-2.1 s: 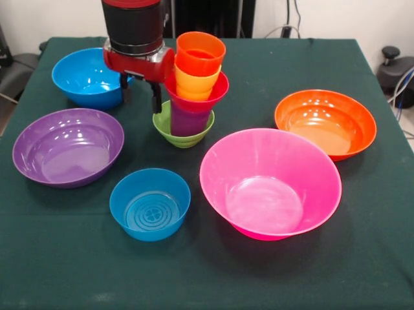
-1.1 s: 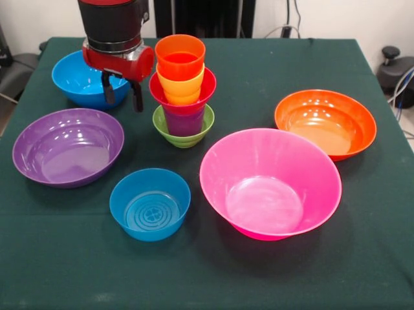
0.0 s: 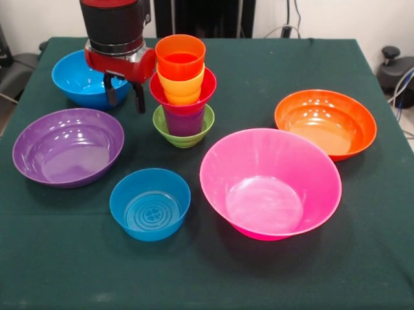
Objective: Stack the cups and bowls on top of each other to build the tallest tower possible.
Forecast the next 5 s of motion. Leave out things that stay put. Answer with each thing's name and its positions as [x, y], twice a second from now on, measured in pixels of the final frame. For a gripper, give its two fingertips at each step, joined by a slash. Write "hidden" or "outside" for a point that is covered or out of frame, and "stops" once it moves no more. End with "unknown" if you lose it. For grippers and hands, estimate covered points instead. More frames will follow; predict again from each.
translucent blue bowl: [150, 204] [150, 204] [150, 204] [150, 204] [158, 194] [162, 189] [156, 189] stops
black two-finger gripper: [113, 104]/[142, 112] [107, 111]/[136, 119] [100, 120]/[129, 129] [124, 150]/[155, 159] [160, 192]/[194, 200] [137, 192]/[170, 201] [78, 163]/[108, 173] [45, 141]/[74, 152] [72, 141]/[103, 151] [90, 143]/[121, 152] [101, 149]/[133, 157]

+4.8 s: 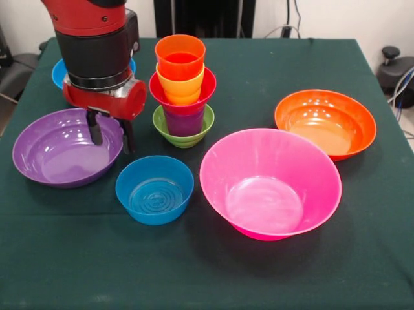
translucent blue bowl: [155, 190] [155, 190] [155, 190] [155, 190] [155, 190] [155, 190] [155, 190] [156, 190] [161, 191] [169, 190] [170, 183]
black two-finger gripper: [98, 144]/[129, 153] [107, 156]/[139, 164] [111, 168]/[141, 177] [111, 177]/[141, 186] [112, 178]/[141, 187] [113, 178]/[142, 187] [116, 178]/[146, 187] [119, 177]/[149, 187] [126, 175]/[149, 182] [136, 171]/[146, 174] [135, 165]/[145, 168]

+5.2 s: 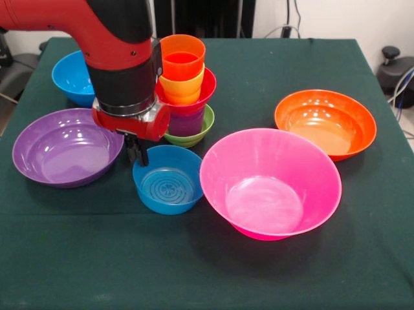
translucent blue bowl: [170, 180] [164, 170] [145, 144] [107, 118] [68, 96] [86, 88] [136, 81] [134, 78] [113, 72] [103, 66] [130, 61]
shallow orange bowl: [325, 125] [325, 125] [325, 125] [325, 125] [325, 125] [325, 125] [325, 125] [329, 125] [344, 127] stops
small green bowl: [184, 123] [184, 123] [184, 123] [184, 123] [184, 123] [184, 123] [184, 123] [190, 120] [204, 113] [202, 108] [202, 107]
purple cup: [184, 112] [184, 112] [184, 112] [184, 112] [184, 112] [185, 112] [191, 113] [203, 113] [223, 115] [220, 108] [220, 108]
small red bowl: [182, 89] [182, 89] [182, 89] [182, 89] [182, 89] [185, 89] [199, 88] [224, 93] [258, 109] [257, 103] [257, 103]
yellow cup: [181, 81] [181, 81] [181, 81] [181, 81] [181, 81] [184, 81] [200, 79] [232, 84] [276, 101] [268, 82] [268, 82]
orange cup: [180, 59] [180, 59] [180, 59] [180, 59] [180, 59] [185, 59] [206, 59] [241, 66] [276, 82] [270, 70] [270, 70]
black two-finger gripper: [135, 163]/[144, 165] [128, 149]/[138, 152] [108, 122]/[118, 126] [73, 96]/[83, 99] [39, 74]/[48, 78] [57, 68]/[65, 72] [105, 65]/[114, 68] [101, 60]/[110, 63] [82, 53]/[91, 56] [74, 46]/[82, 49] [98, 44]/[107, 46]

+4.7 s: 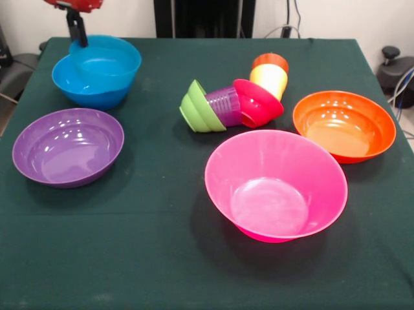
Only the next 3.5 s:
translucent blue bowl: [105, 63] [147, 60] [153, 78] [156, 72] [152, 70] stops
black two-finger gripper: [76, 44]/[84, 46] [113, 44]/[122, 46] [109, 40]/[128, 43] [99, 35]/[124, 39] [86, 29]/[115, 34] [83, 18]/[113, 24] [80, 1]/[107, 8] outside

